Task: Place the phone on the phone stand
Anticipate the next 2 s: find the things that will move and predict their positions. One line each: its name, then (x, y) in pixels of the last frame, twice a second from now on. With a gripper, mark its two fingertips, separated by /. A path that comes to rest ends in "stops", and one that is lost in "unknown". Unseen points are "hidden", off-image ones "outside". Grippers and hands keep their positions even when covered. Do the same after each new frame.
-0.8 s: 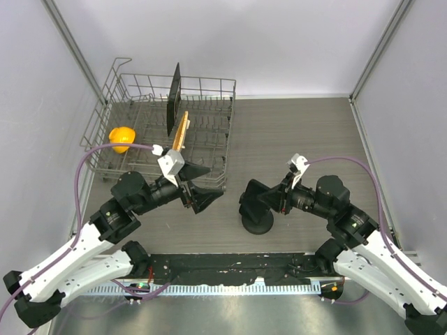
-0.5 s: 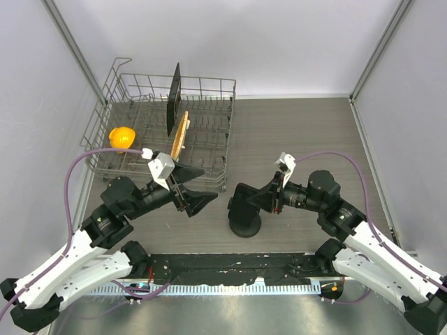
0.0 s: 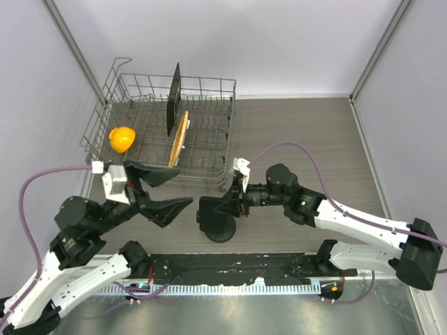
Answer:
black phone: (212, 211) (170, 205) (141, 207) (136, 208) (136, 208)
black phone stand with round base: (217, 223) (181, 216) (155, 218) (150, 218) (150, 218)
robot's left gripper: (182, 171)/(194, 196) (153, 179)/(161, 213) (153, 181)/(159, 217) (156, 182)/(163, 216) (165, 177)/(173, 209)
robot's right gripper: (214, 207)/(215, 204) (172, 202)/(172, 199) (140, 206)/(141, 203) (137, 207)/(138, 202) (160, 204)/(168, 183)

